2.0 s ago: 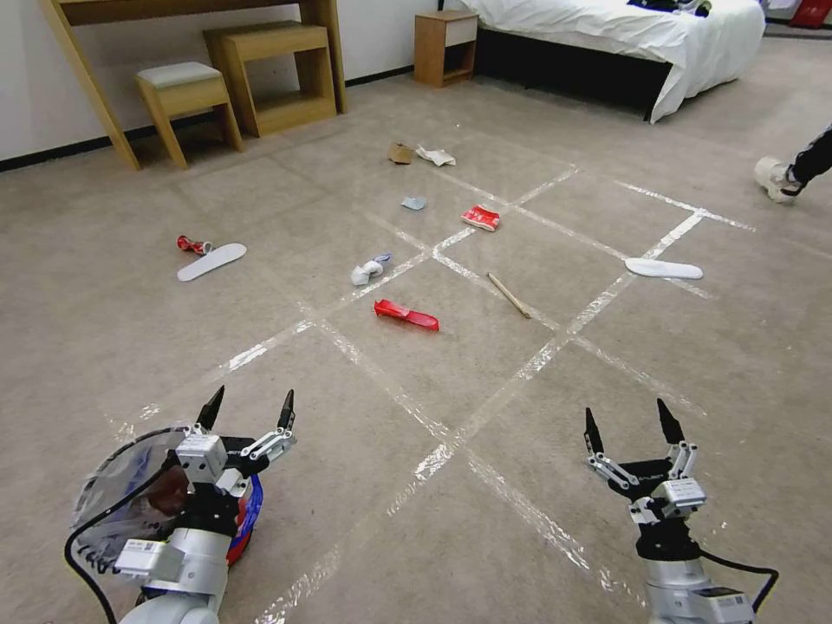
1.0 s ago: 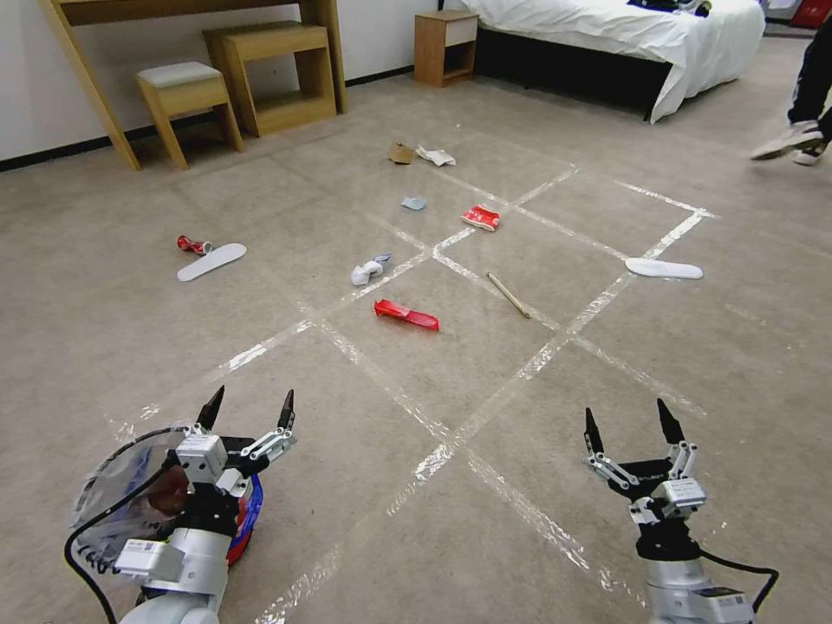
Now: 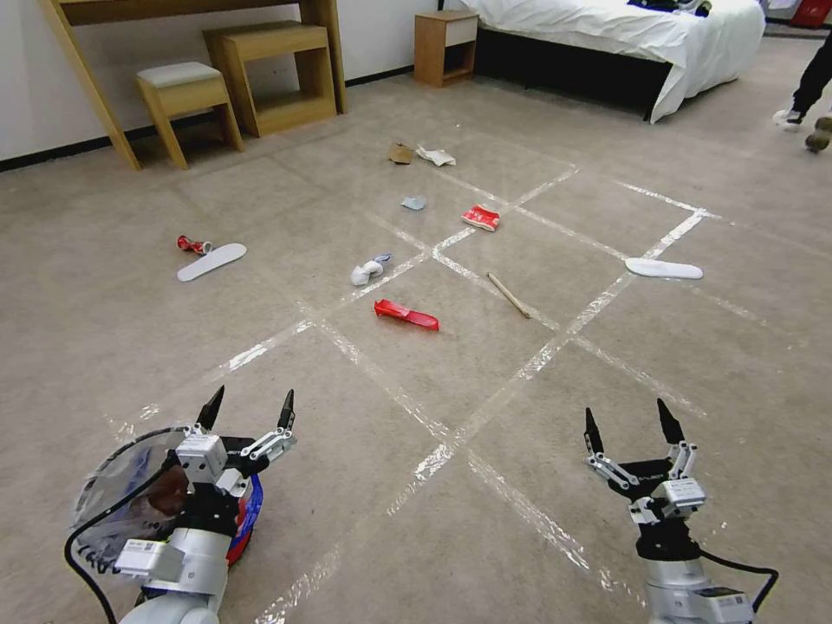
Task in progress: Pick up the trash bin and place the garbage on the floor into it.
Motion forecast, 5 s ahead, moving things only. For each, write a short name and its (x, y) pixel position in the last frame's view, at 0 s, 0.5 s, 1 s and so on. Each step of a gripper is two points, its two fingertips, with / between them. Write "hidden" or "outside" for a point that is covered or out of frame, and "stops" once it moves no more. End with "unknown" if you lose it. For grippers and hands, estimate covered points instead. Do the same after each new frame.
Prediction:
robot's left gripper: (225, 392)/(291, 394) (225, 392)/(291, 394) (225, 392)/(291, 394) (225, 392)/(291, 394) (214, 355)/(276, 348) (207, 354)/(271, 347) (146, 362)/(223, 356) outside/(95, 398) (2, 489)/(90, 457) (87, 506)/(155, 477) (107, 516)/(168, 486)
robot's right gripper: (661, 404)/(590, 412) (661, 404)/(590, 412) (661, 404)/(590, 412) (662, 403)/(590, 412) (683, 362)/(605, 361) (717, 309)/(631, 302) (721, 305)/(635, 300) (701, 308)/(617, 310) (688, 322)/(608, 326) (689, 329)/(608, 333) (691, 329)/(608, 334)

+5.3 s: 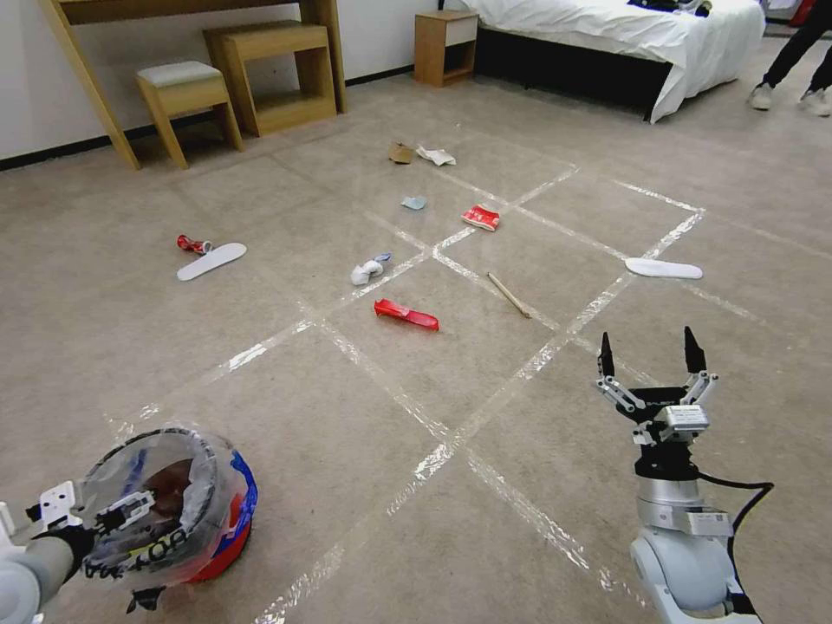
trash bin with plastic liner: (165, 508) (168, 506) (168, 506) (168, 506) (169, 506) (169, 506) (177, 503) (185, 503) (187, 503) (175, 496) (162, 489)
robot's left gripper: (92, 522)/(154, 490) (90, 495)/(156, 466) (79, 476)/(148, 447) (33, 508)/(112, 473) (58, 524)/(128, 488) (86, 531)/(146, 495) (109, 523)/(136, 507) (125, 514)/(125, 514) (133, 517)/(133, 517) (119, 492)/(120, 492) (86, 480)/(86, 480)
robot's right gripper: (688, 333)/(606, 338) (682, 331)/(602, 336) (678, 330)/(598, 335) (670, 337)/(592, 342) (674, 342)/(595, 347) (678, 339)/(598, 344) (676, 340)/(597, 344) (676, 341)/(598, 344) (682, 342)/(603, 345) (702, 327)/(620, 328) (690, 337)/(608, 339)

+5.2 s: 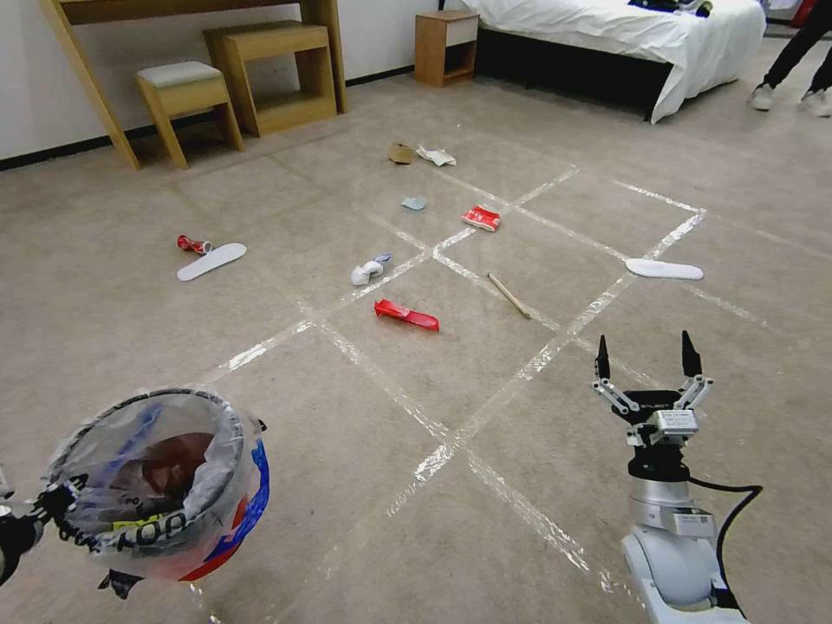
red plastic wrapper: (407, 315) (406, 337) (404, 361) (404, 407) (404, 435) (404, 433) (404, 435) (407, 452) (406, 468) stops
robot's right gripper: (686, 336)/(604, 340) (685, 336)/(603, 341) (684, 338)/(602, 343) (683, 336)/(601, 341) (686, 336)/(603, 341) (684, 335)/(601, 342) (686, 334)/(602, 342) (686, 336)/(602, 343) (685, 336)/(601, 344) (677, 302)/(594, 315) (587, 267)/(526, 298)

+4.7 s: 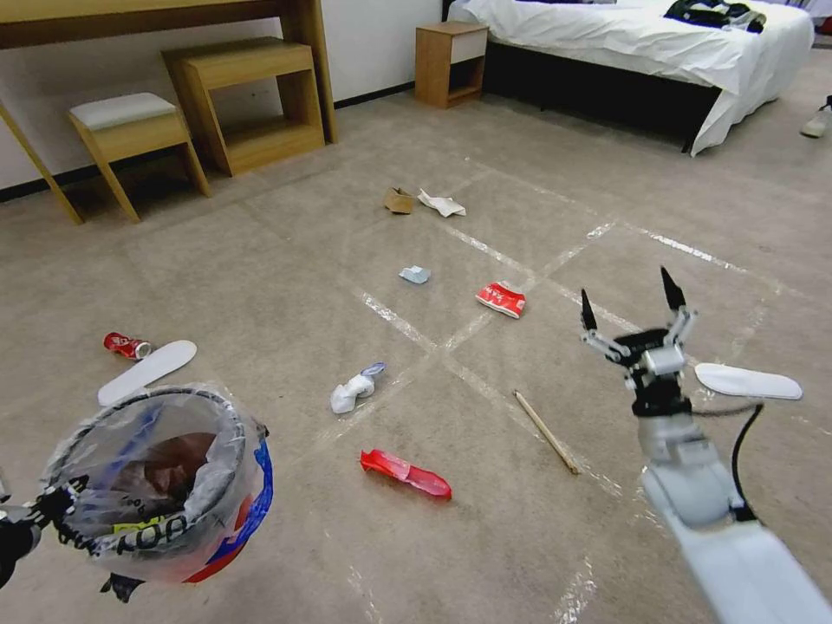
trash bin with plastic liner: (156, 485) (152, 487) (143, 509) (149, 520) (151, 522) (150, 523) (150, 528) (152, 535) (158, 538) (165, 540) (171, 542)
robot's left gripper: (83, 481)/(83, 481) (76, 485)/(76, 485) (63, 513)/(63, 512) (74, 519)/(74, 519) (76, 522)/(77, 522) (76, 524)/(77, 524) (73, 529)/(73, 529) (76, 536)/(76, 536) (83, 540)/(83, 540) (91, 544)/(91, 543) (98, 545)/(98, 545)
robot's right gripper: (662, 268)/(583, 291) (509, 292)/(462, 328) (395, 342)/(372, 395) (457, 396)/(428, 439) (463, 426)/(432, 473) (421, 448)/(400, 499) (404, 453)/(387, 502) (389, 456)/(374, 504) (390, 439)/(374, 484) (390, 444)/(372, 486) (395, 446)/(376, 486)

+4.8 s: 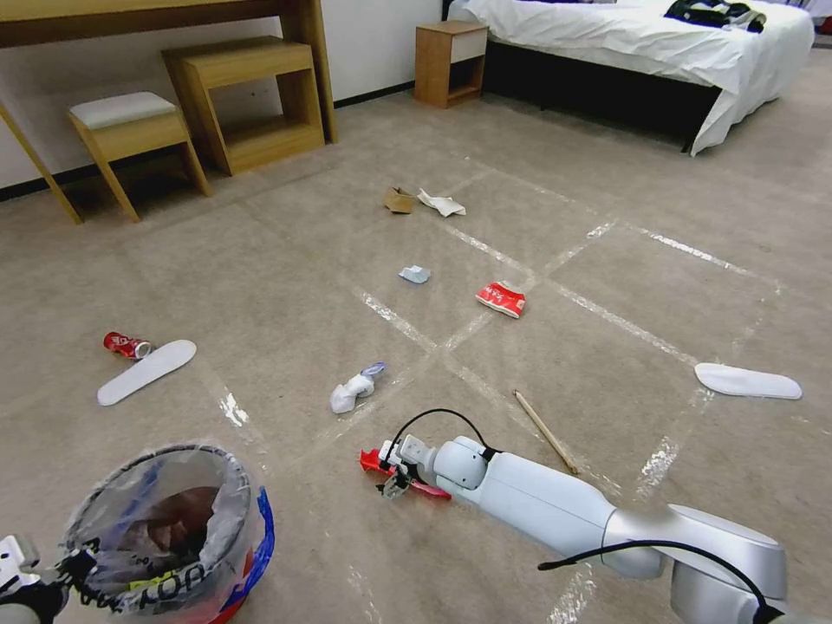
trash bin with plastic liner: (169, 541) (174, 545) (175, 544) (180, 542) (184, 537) (198, 524) (232, 502) (257, 488) (264, 494) (269, 503) (265, 504)
red plastic wrapper: (406, 474) (406, 474) (403, 476) (398, 474) (392, 424) (381, 317) (331, 290) (211, 328) (151, 379) (183, 377) (205, 380)
robot's left gripper: (94, 544)/(94, 544) (102, 547)/(103, 547) (103, 548)/(103, 548) (108, 546)/(108, 546) (110, 539)/(111, 539) (132, 518)/(132, 518) (179, 494)/(179, 494) (197, 483)/(197, 482) (203, 483)/(203, 483) (207, 488)/(207, 487) (204, 493)/(204, 493)
robot's right gripper: (395, 444)/(377, 485) (399, 448)/(379, 487) (400, 456)/(381, 489) (395, 467)/(387, 479) (373, 427)/(373, 427) (395, 274)/(395, 274) (356, 238)/(356, 238) (165, 323)/(165, 323) (127, 363)/(127, 363) (153, 366)/(152, 366) (192, 357)/(191, 358)

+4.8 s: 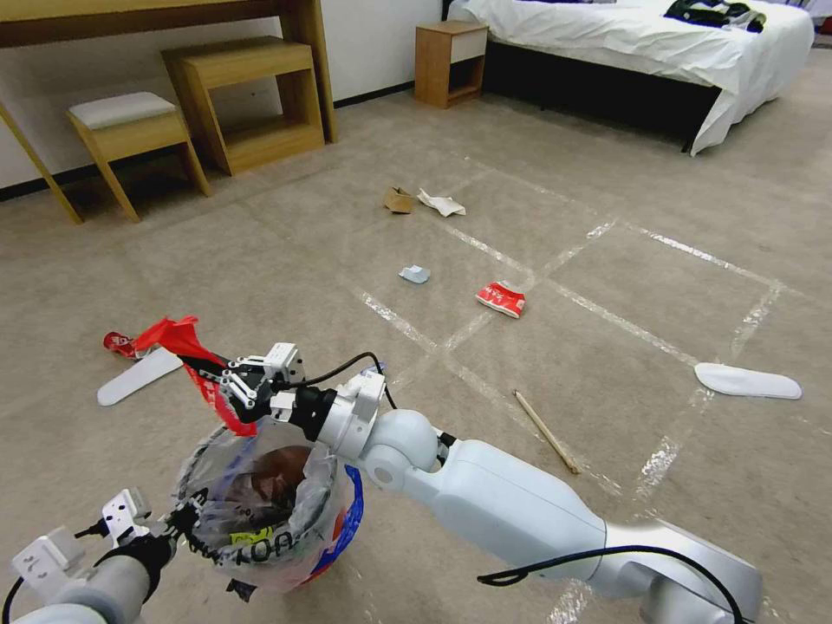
trash bin with plastic liner: (268, 504) (261, 503) (264, 504) (263, 502) (261, 501) (253, 501) (245, 498) (250, 486) (259, 475) (265, 472) (267, 478)
red plastic wrapper: (199, 373) (214, 390) (216, 400) (230, 448) (242, 477) (240, 481) (232, 478) (237, 466) (246, 454) (252, 451) (255, 457)
robot's left gripper: (204, 494)/(204, 493) (197, 493)/(197, 493) (199, 494)/(200, 494) (197, 495)/(197, 495) (195, 493)/(195, 493) (192, 495)/(192, 495) (175, 497)/(176, 497) (182, 482)/(182, 482) (192, 465)/(193, 465) (202, 460)/(202, 460) (206, 467)/(206, 467)
robot's right gripper: (175, 356)/(175, 357) (198, 372)/(198, 373) (199, 385)/(195, 390) (210, 373)/(177, 411) (225, 362)/(175, 421) (244, 322)/(188, 373) (485, 162)/(424, 180) (629, 196)/(564, 205) (629, 260)/(574, 273) (608, 322)/(566, 342) (607, 356)/(571, 380)

